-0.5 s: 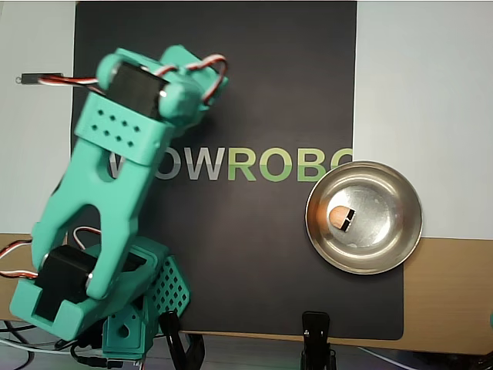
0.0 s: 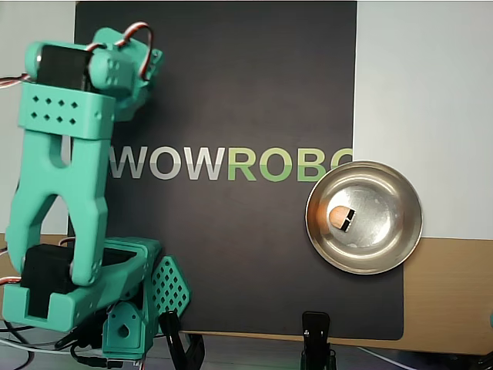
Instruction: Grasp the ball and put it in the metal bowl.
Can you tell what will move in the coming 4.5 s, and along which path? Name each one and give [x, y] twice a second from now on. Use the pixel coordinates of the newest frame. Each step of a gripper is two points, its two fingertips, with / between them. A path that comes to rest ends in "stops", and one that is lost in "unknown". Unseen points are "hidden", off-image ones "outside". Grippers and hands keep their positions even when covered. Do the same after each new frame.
teal robot gripper: [132, 107]/[131, 111] [134, 102]/[133, 106] [136, 96]/[135, 100] [132, 91]/[132, 96] [127, 87]/[128, 92] [135, 102]/[135, 107] [141, 118]/[141, 123] stops

